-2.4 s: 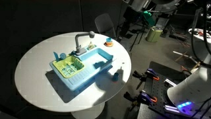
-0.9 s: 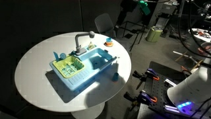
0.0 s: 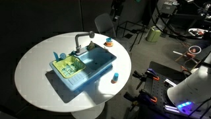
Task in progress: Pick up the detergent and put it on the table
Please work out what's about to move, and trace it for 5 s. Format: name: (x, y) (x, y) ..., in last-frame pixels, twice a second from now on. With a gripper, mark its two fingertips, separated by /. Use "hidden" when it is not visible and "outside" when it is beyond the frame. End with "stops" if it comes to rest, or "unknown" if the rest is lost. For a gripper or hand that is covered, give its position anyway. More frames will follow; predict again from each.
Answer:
gripper: (111, 16)/(114, 22) (105, 18)/(110, 24) (99, 26)/(104, 31) (97, 30)/(103, 35) (95, 35)/(101, 39) (94, 35)/(100, 40) (93, 37)/(99, 41) (91, 39)/(98, 44) (92, 41)/(98, 46) (91, 41)/(97, 46) (90, 43)/(95, 46)

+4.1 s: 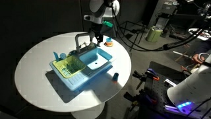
small yellowish detergent bottle: (91, 46) (91, 46) (91, 46) (91, 46) (90, 44) (88, 42) (86, 39) (88, 36) (91, 33) (97, 33) (103, 36)
gripper: (92, 42)/(98, 46) (90, 42)/(96, 46) (90, 43)/(94, 46) (91, 45)/(93, 46) (90, 45)/(92, 46) (88, 42)/(90, 43) (86, 36)/(88, 38) (88, 33)/(90, 35) (92, 30)/(93, 32) (99, 31)/(100, 33) (104, 33)/(105, 35)

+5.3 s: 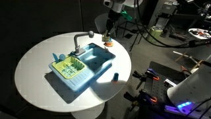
small yellowish detergent bottle: (105, 37) (110, 40) (114, 42) (115, 44) (116, 46) (116, 48) (115, 48) (115, 49) (114, 49) stops
gripper: (107, 35)/(108, 37) (112, 37)/(112, 39) (115, 40)/(115, 41) (117, 42)/(117, 44) (118, 44)/(118, 46) (117, 45)/(118, 47) (117, 46)/(117, 48) (116, 47)/(116, 49) (114, 47)/(115, 49) (113, 47)/(114, 49) (113, 46)/(114, 49)

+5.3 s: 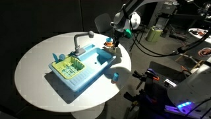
gripper: (113, 45)/(114, 49) (112, 43)/(113, 49) (111, 40)/(111, 45) (108, 37)/(108, 43) (107, 34)/(104, 39) (109, 36)/(105, 40) (112, 37)/(107, 40) (112, 34)/(106, 39) (113, 31)/(107, 36) (117, 29)/(110, 34) (118, 27)/(111, 32)

